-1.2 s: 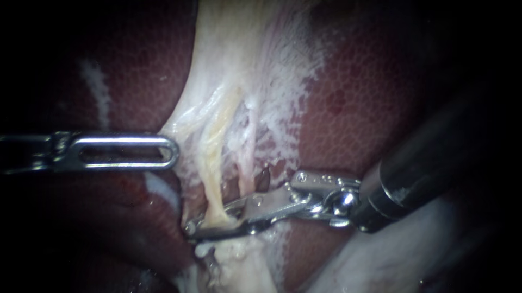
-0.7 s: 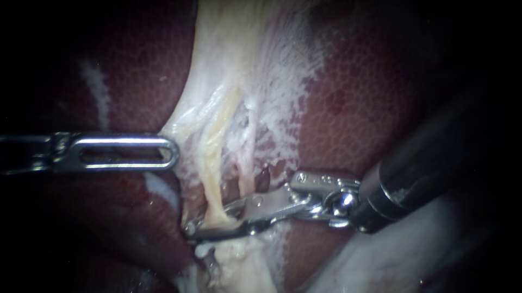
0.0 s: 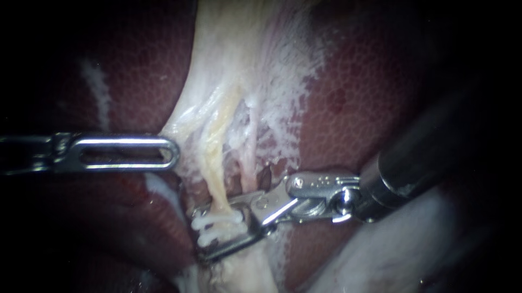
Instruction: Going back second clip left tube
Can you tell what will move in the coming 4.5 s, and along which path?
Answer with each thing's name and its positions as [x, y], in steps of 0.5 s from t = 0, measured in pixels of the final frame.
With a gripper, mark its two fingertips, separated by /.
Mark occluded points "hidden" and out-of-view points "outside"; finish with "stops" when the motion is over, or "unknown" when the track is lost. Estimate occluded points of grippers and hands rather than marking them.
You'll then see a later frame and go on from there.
white surgical clip: [217, 219] [217, 219] [218, 219] [220, 218] [221, 219] [222, 219] [223, 219] [228, 219] [234, 220] [237, 220]
white surgical clip: [217, 234] [217, 233] [218, 232] [220, 232] [221, 233] [222, 233] [223, 233] [226, 232] [231, 232] [232, 232]
yellowish duct tube: [214, 161] [214, 161] [215, 161] [216, 161] [217, 162] [218, 162] [219, 163] [229, 163] [241, 164] [244, 164]
pale gallbladder: [226, 65] [226, 65] [226, 65] [226, 65] [227, 66] [228, 67] [228, 67] [233, 68] [240, 69] [242, 70]
left gripper: [179, 153]/[175, 151] [179, 153]/[176, 151] [179, 153]/[176, 151] [180, 154]/[177, 152] [181, 156]/[178, 154] [183, 157]/[180, 155] [186, 158]/[182, 156] [203, 162]/[199, 160] [224, 167]/[220, 165] [231, 168]/[227, 167]
right gripper: [193, 212]/[201, 257] [193, 211]/[201, 257] [198, 207]/[203, 253] [216, 198]/[217, 246] [244, 186]/[248, 235] [278, 163]/[285, 216] [312, 141]/[321, 197] [317, 135]/[327, 191] stops

